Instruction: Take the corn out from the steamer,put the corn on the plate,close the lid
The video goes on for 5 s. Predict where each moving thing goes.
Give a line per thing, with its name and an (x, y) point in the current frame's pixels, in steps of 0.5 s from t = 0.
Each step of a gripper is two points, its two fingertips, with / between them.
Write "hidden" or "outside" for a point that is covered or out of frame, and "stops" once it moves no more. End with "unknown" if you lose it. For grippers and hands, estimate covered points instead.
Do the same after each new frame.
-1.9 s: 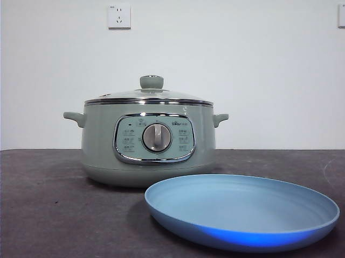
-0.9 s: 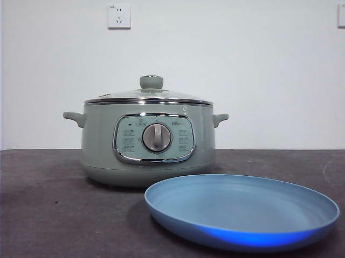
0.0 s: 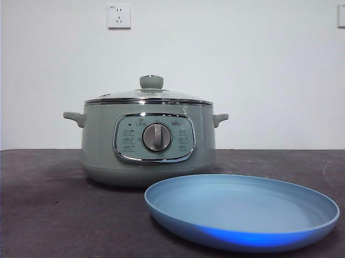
glass lid with knob: (149, 95) (149, 95) (149, 95) (149, 95) (149, 95) (149, 95) (149, 95) (149, 95) (149, 93) (146, 67) (109, 16)
left gripper: outside outside outside outside (126, 42)/(157, 28) (135, 74)/(166, 66) (140, 88)/(166, 85) (144, 88)/(163, 87) (146, 85)/(163, 85) (141, 54)/(161, 53) outside

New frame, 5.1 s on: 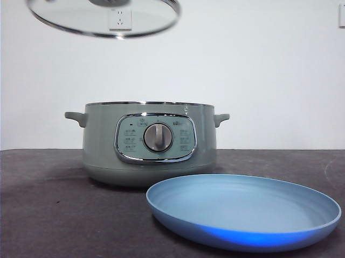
yellow corn cob: hidden hidden hidden hidden hidden hidden hidden hidden (263, 138) (263, 200) (266, 202)
right gripper: outside (290, 0)/(316, 3) (218, 5)/(253, 30) (149, 36)/(190, 61) (124, 101)/(168, 112) (129, 138)/(161, 142) (146, 130)/(172, 131) (198, 102)/(230, 95) (226, 142)/(261, 133) (220, 190)/(259, 186) (216, 136)/(269, 146)

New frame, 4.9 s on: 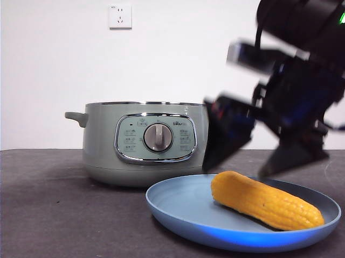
glass lid with knob: hidden hidden (141, 46) (148, 68) (147, 84) (144, 89) (144, 92) (146, 93) (150, 95) stops
left gripper: outside outside (136, 30)/(158, 27) (144, 57)/(164, 54) (144, 75)/(162, 73) (141, 81)/(160, 79) (141, 84)/(160, 83) (144, 86)/(162, 85) (147, 88)/(165, 87) (146, 88)/(167, 87) (141, 78)/(171, 72)
right gripper: (205, 171)/(259, 175) (243, 48)/(294, 73) outside outside outside outside outside outside outside outside outside

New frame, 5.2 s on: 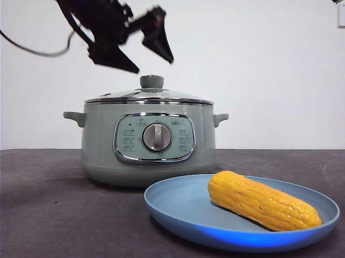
left gripper: (139, 71)/(172, 62) (102, 21)/(132, 11) outside outside outside outside outside outside outside outside outside

